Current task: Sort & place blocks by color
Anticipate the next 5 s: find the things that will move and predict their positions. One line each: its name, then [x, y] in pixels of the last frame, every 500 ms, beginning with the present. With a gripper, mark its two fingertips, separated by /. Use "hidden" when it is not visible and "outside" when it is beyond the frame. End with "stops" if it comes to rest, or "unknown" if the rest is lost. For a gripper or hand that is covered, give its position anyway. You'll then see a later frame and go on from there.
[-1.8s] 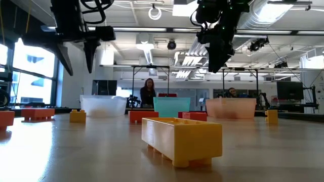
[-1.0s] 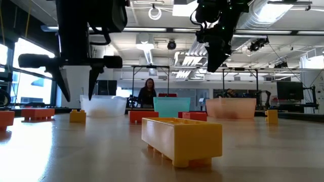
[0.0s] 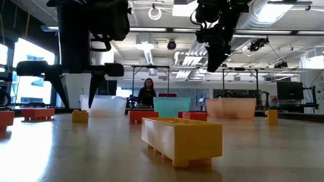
yellow toy brick: [80, 116] [80, 116] [79, 116] [78, 116] [79, 110] [93, 85] [98, 77] [104, 69] [109, 89] [107, 106] [106, 111]
robot's left gripper: [71, 108]/[88, 107] [72, 109]/[89, 108] [70, 111]/[87, 110] [69, 116]/[87, 117] [70, 117]/[79, 118] [93, 79]/[100, 78] [99, 61]/[104, 59] [102, 72]/[106, 72] [106, 92]/[110, 92] [107, 103]/[111, 104] [106, 104]/[113, 105]
robot's right gripper: [209, 72]/[212, 72] [209, 72]/[212, 72] [209, 72]/[212, 72] [209, 72]/[212, 73] [211, 73]/[214, 73] [210, 72]/[215, 73] [199, 65]/[205, 69] [188, 55]/[197, 62] [189, 47]/[199, 56] [193, 39]/[204, 50] [200, 34]/[211, 47]

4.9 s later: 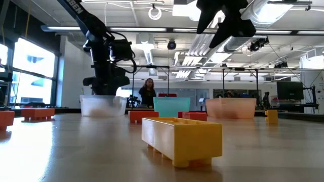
red-orange toy brick: [195, 118] [195, 118] [195, 118] [195, 118] [195, 118] [195, 118] [195, 118] [195, 118] [195, 118] [195, 118] [176, 100]
robot's left gripper: [106, 104]/[112, 105] [107, 95]/[113, 96] [107, 62]/[113, 60] [87, 44]/[94, 38] [81, 40]/[88, 34] [81, 40]/[88, 34] [81, 40]/[88, 35] [82, 40]/[88, 34] [82, 40]/[88, 34] [82, 40]/[88, 34] [86, 39]/[89, 34]
robot's right gripper: [199, 35]/[211, 47] [194, 33]/[205, 45] [181, 22]/[194, 38] [171, 4]/[180, 25] [174, 24]/[185, 40] [164, 14]/[175, 30] [180, 65]/[196, 72] [184, 92]/[202, 95] [185, 114]/[204, 115] [190, 123]/[202, 123] [174, 106]/[183, 107]

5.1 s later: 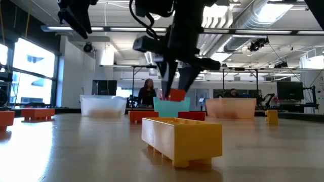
red-orange toy brick: [172, 95] [171, 90] [170, 84] [172, 94] [175, 105] [177, 109] [177, 113] stops
robot's left gripper: [87, 38]/[91, 34] [94, 38]/[98, 34] [96, 44]/[101, 41] [98, 52]/[103, 50] [98, 55]/[104, 52] [97, 54]/[103, 48] [96, 52]/[101, 46] [83, 53]/[88, 48] [76, 46]/[80, 41] [63, 47]/[67, 41] [46, 41]/[53, 32]
robot's right gripper: [167, 97]/[176, 99] [154, 71]/[160, 73] [166, 80]/[170, 81] [170, 95]/[174, 95] [173, 102]/[176, 102] [173, 103]/[177, 103] [171, 100]/[178, 101] [170, 86]/[177, 87] [175, 84]/[181, 83] [183, 81]/[189, 79] [186, 81]/[190, 78]

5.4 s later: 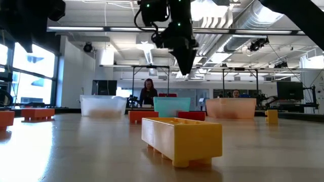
robot's left gripper: [30, 52]/[41, 45] [34, 51]/[45, 43] [47, 53]/[57, 46] [53, 54]/[62, 47] [53, 54]/[61, 47] [53, 54]/[61, 47] [63, 57]/[69, 52] [70, 60]/[75, 56] [84, 59]/[91, 55] stops
robot's right gripper: [186, 75]/[189, 73] [206, 65]/[208, 62] [237, 64]/[241, 63] [253, 77]/[263, 76] [258, 95]/[273, 93] [265, 97]/[281, 96] [247, 95]/[264, 97] [248, 95]/[265, 97] [259, 97]/[276, 97] [261, 106]/[279, 106] [263, 115]/[281, 115]

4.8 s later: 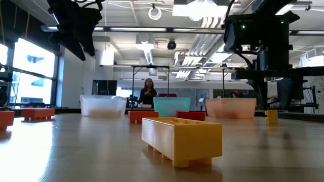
small yellow toy brick: [272, 117] [273, 117] [274, 117] [247, 93] [219, 69] [191, 45] [168, 24] hidden hidden [153, 1] hidden
robot's left gripper: [85, 60]/[93, 56] [85, 60]/[93, 56] [85, 60]/[93, 56] [86, 60]/[93, 56] [99, 52]/[105, 44] [120, 33]/[121, 21] [127, 25]/[125, 16] [135, 13]/[134, 5] [143, 7]/outside [153, 5]/outside outside
robot's right gripper: [265, 110]/[283, 110] [266, 115]/[280, 115] [268, 115]/[274, 115] [249, 103]/[254, 104] [214, 67]/[218, 69] [188, 42]/[191, 45] [165, 19]/[167, 23] outside stops

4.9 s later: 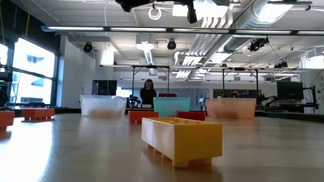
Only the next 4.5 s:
small yellow toy brick: hidden hidden hidden [138, 39] [124, 58] [108, 81] [104, 95] [103, 105] [102, 110] [102, 110]
robot's left gripper: outside outside [157, 1]/outside [144, 33]/[145, 32] [120, 61]/[121, 62] [108, 81]/[109, 82] [103, 97]/[105, 98] [101, 100]/[104, 101] [100, 91]/[103, 93] [107, 62]/[111, 59]
robot's right gripper: outside outside outside/[159, 6] [160, 11]/[166, 23] [162, 15]/[168, 27] [163, 17]/[170, 29] [164, 17]/[171, 29] [164, 15]/[171, 28] outside/[161, 3] outside/[159, 1]

